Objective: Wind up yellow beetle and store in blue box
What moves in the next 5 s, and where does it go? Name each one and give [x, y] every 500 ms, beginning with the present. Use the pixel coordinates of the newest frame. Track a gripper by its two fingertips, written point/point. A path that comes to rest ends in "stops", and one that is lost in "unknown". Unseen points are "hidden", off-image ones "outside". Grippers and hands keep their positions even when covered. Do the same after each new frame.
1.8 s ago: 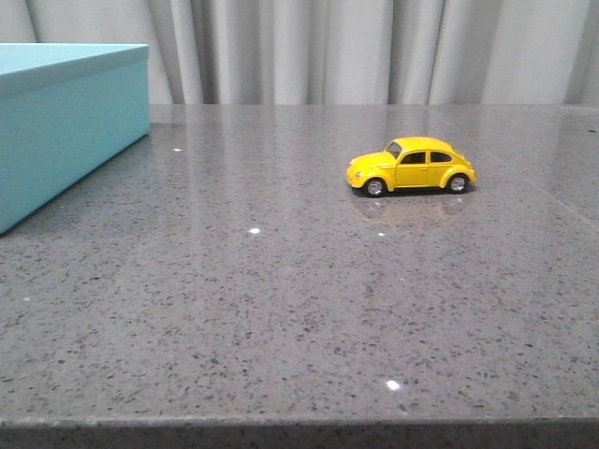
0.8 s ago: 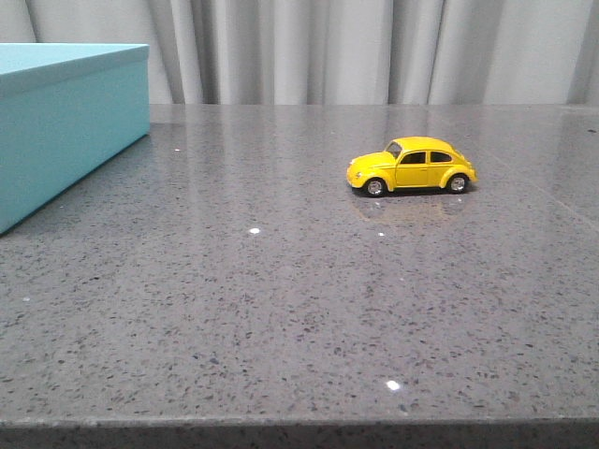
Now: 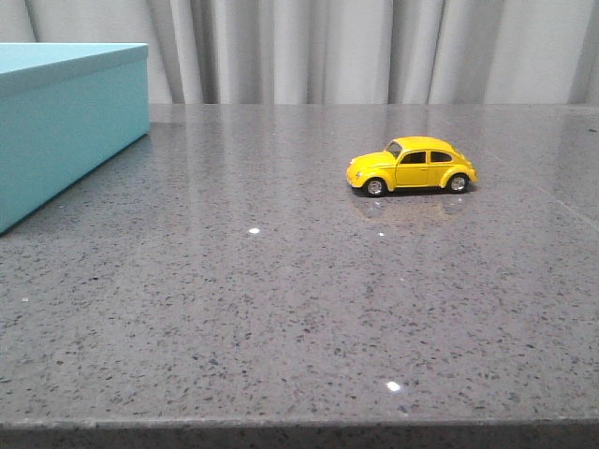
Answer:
yellow toy beetle car: [412, 166] [412, 166] [412, 166] [412, 166] [412, 166] [412, 166] [412, 166] [412, 166] [415, 166] [456, 165] [513, 162]
robot's right gripper: outside outside outside outside outside outside/[572, 4] [398, 57]/[460, 67] [375, 114]/[433, 121] [368, 142]/[425, 147] [412, 142]/[470, 145] [504, 130]/[566, 126]

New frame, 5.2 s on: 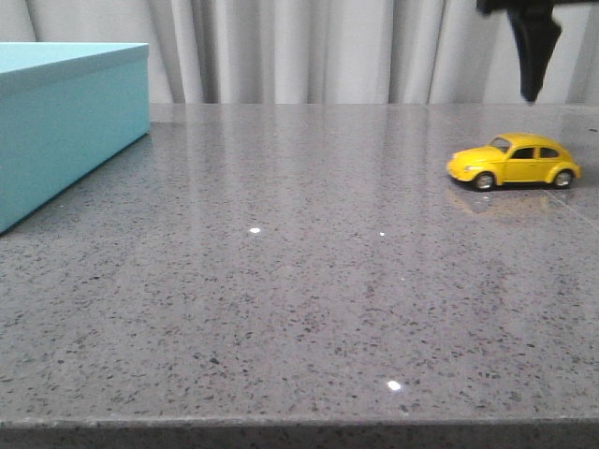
yellow toy beetle car: [514, 162] [352, 167] [150, 175] [129, 176] [129, 176] [129, 176] [129, 176] [129, 176] [139, 130] [155, 52] [118, 30]
robot's left gripper: outside outside outside outside outside [99, 1]/[128, 23] [164, 103]/[179, 132] [165, 150]/[176, 180] [167, 165]/[173, 187] [191, 71]/[201, 88] outside
robot's right gripper: [510, 79]/[575, 78] outside outside outside stops

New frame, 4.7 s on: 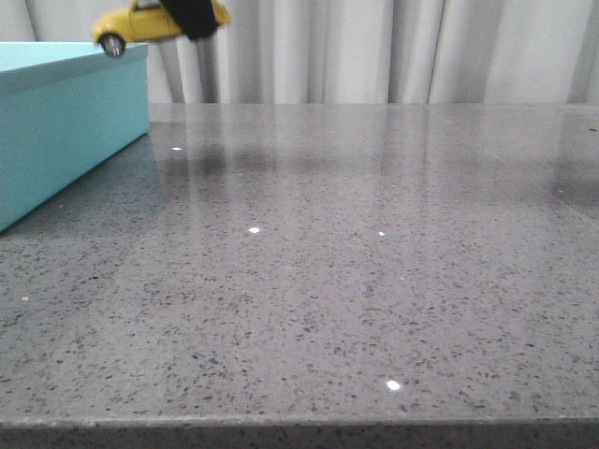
yellow toy beetle car: [161, 22] [90, 36] [18, 51] hidden hidden hidden hidden hidden hidden hidden hidden
robot's left gripper: outside/[199, 13] outside outside/[16, 37] [16, 116]/[41, 120] [19, 129]/[45, 133] [5, 74]/[33, 78] outside outside stops

